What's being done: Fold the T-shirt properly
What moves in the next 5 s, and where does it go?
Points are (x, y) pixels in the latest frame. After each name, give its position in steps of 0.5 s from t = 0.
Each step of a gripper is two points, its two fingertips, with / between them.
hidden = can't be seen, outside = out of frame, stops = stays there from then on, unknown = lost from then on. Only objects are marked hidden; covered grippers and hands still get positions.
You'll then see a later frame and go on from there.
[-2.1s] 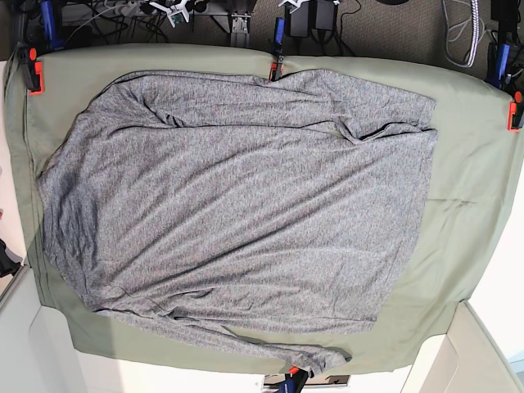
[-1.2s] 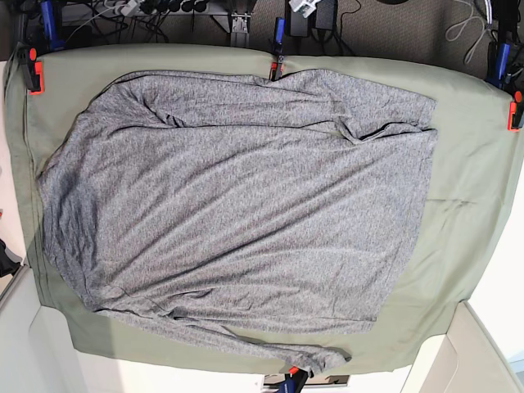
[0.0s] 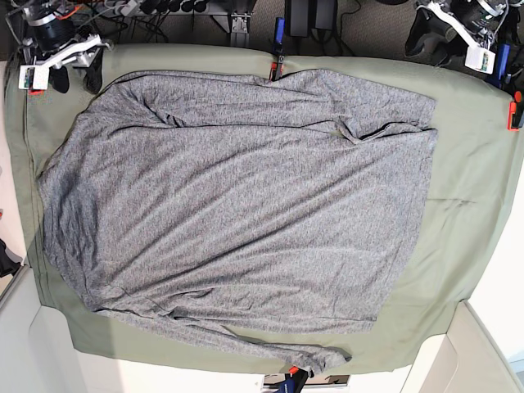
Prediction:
grey long-sleeved T-shirt: (237, 206) (237, 206) (237, 206) (237, 206) (237, 206) (238, 206) (238, 210) (236, 224) stops
robot's left gripper: (429, 63)/(404, 53) (446, 111)/(421, 99) (429, 116)/(406, 107) (420, 108)/(398, 101) (410, 98)/(407, 98) (410, 98)/(408, 98) (435, 92)/(433, 91) (466, 154)/(465, 153) (441, 178)/(439, 177) (431, 165)/(413, 154) (435, 152)/(418, 145)
robot's right gripper: (89, 85)/(63, 84) (93, 101)/(68, 97) (93, 101)/(68, 97) (95, 111)/(69, 107) (105, 112)/(80, 107) (92, 112)/(91, 112) (92, 114)/(91, 114) (72, 151)/(71, 151) (75, 174)/(74, 173) stops

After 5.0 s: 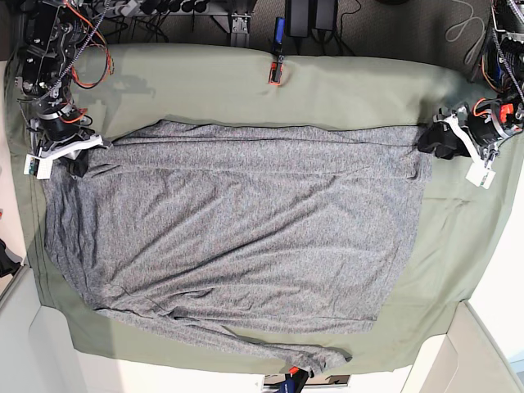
grey long-sleeved T-shirt: (234, 228) (234, 229) (233, 235) (230, 246) (227, 257) stops
robot's left gripper: (435, 152)/(418, 145) (403, 139)/(402, 139) (444, 166)/(442, 165) (422, 200)/(421, 199) (415, 247)/(413, 246) (417, 244)/(401, 236) (446, 257)/(430, 255) (436, 216)/(420, 214) (427, 215)/(411, 213) (410, 219)/(392, 215) (388, 219)/(386, 219)
robot's right gripper: (76, 175)/(75, 175) (76, 174)/(76, 174) (55, 174)/(54, 174) (57, 204)/(56, 204) (53, 225)/(52, 224) (67, 233)/(49, 223) (34, 213)/(20, 199) (55, 189)/(41, 174) (56, 190)/(42, 176) (74, 195)/(57, 183) (70, 187)/(68, 186)

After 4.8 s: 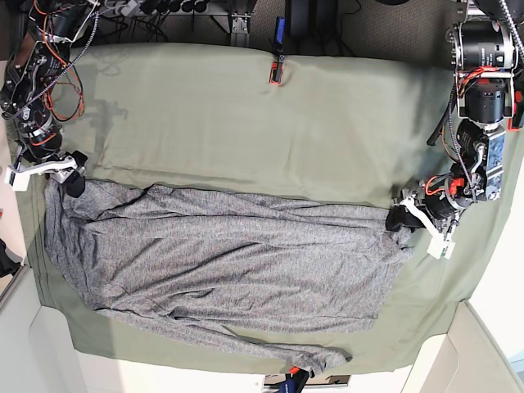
grey long-sleeved T-shirt: (225, 261) (225, 255) (241, 227) (252, 192) (251, 180) stops
robot's left gripper: (396, 222)/(382, 219) (405, 215)/(403, 215) (450, 201)/(448, 200) (464, 133)/(462, 131) (459, 126)/(457, 125) (465, 128)/(456, 122) (483, 135)/(467, 124) (496, 186)/(479, 176) (489, 196)/(471, 187) (483, 223)/(464, 214) (440, 254)/(420, 252)
robot's right gripper: (75, 195)/(58, 183) (62, 188)/(61, 187) (51, 154)/(50, 153) (55, 106)/(54, 106) (43, 107)/(41, 107) (44, 112)/(30, 108) (35, 145)/(22, 140) (41, 211)/(27, 206) (88, 224)/(68, 218) (98, 207)/(79, 202) (99, 200)/(81, 195)

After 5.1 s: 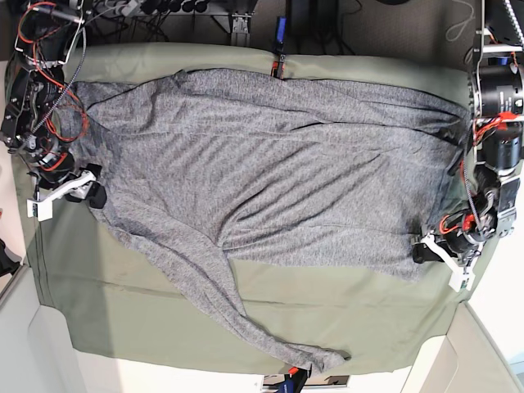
grey long-sleeved T-shirt: (254, 178) (254, 178) (254, 178) (255, 177) (256, 174) (255, 159) (253, 147) stops
robot's left gripper: (436, 257)/(415, 256) (443, 248)/(422, 250) (419, 248)/(399, 249) (408, 249)/(406, 249) (427, 245)/(425, 245) (447, 226)/(446, 226) (453, 190)/(452, 190) (454, 180)/(442, 175) (448, 174)/(436, 170) (446, 175)/(435, 171) (447, 182)/(430, 176)
robot's right gripper: (99, 200)/(80, 195) (99, 200)/(81, 194) (99, 200)/(81, 194) (90, 195)/(88, 195) (82, 208)/(81, 207) (70, 169)/(69, 169) (60, 148)/(59, 148) (59, 160)/(45, 157) (114, 243)/(92, 241) (186, 239)/(166, 238) (199, 234)/(198, 234)

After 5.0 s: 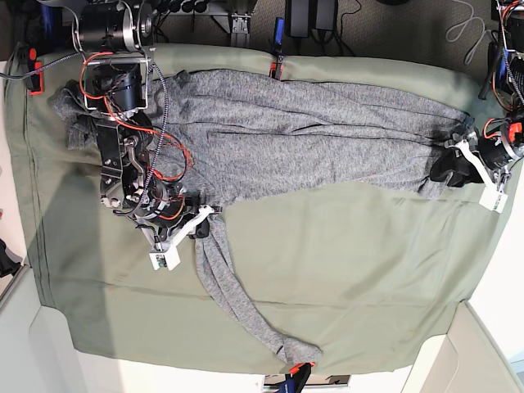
grey long-sleeved T-shirt: (255, 144) (256, 142) (258, 138) (259, 137) (259, 137) (260, 136) (261, 133) stops
robot's left gripper: (447, 182)/(430, 176) (451, 215)/(434, 207) (442, 212)/(425, 205) (432, 208)/(415, 199) (432, 208)/(415, 199) (432, 209)/(415, 200) (434, 209)/(417, 200) (383, 216)/(365, 199) (321, 228)/(303, 216) (298, 221)/(296, 220) (355, 227)/(353, 225)
robot's right gripper: (199, 234)/(198, 234) (223, 233)/(221, 233) (223, 186)/(199, 194) (207, 240)/(178, 243) (248, 233)/(221, 236) (273, 223)/(271, 224) (343, 174)/(342, 176) (296, 228)/(268, 242) (141, 229)/(117, 227) (134, 209)/(111, 207) (134, 208)/(110, 206)

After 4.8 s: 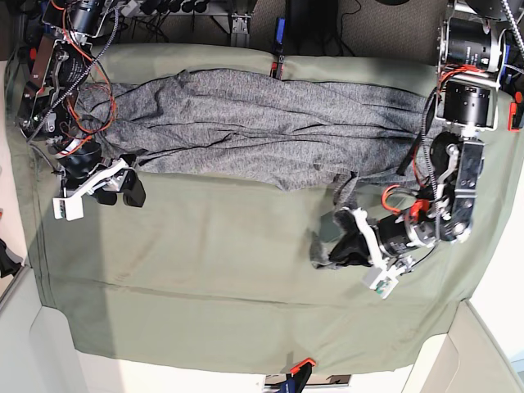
grey long-sleeved T-shirt: (264, 132) (264, 130) (264, 129) (264, 129) (263, 129) (263, 129) (261, 129) (257, 129) (225, 128) (213, 128) (209, 128)
robot's left gripper: (329, 254)/(327, 253) (405, 194)/(404, 193) (426, 163)/(410, 152) (492, 189)/(469, 186) (471, 159)/(459, 166) (450, 154)/(439, 160) (428, 145)/(423, 148) (417, 169)/(414, 168) (336, 141)/(333, 138) (280, 133)/(277, 129) (253, 114)/(235, 89)
robot's right gripper: (134, 207)/(111, 205) (133, 208)/(110, 206) (133, 208)/(110, 207) (133, 209)/(110, 207) (133, 207)/(110, 205) (133, 206)/(110, 204) (133, 206)/(110, 204) (133, 206)/(110, 204) (133, 206)/(110, 204) (140, 198)/(118, 196) (81, 176)/(59, 174)

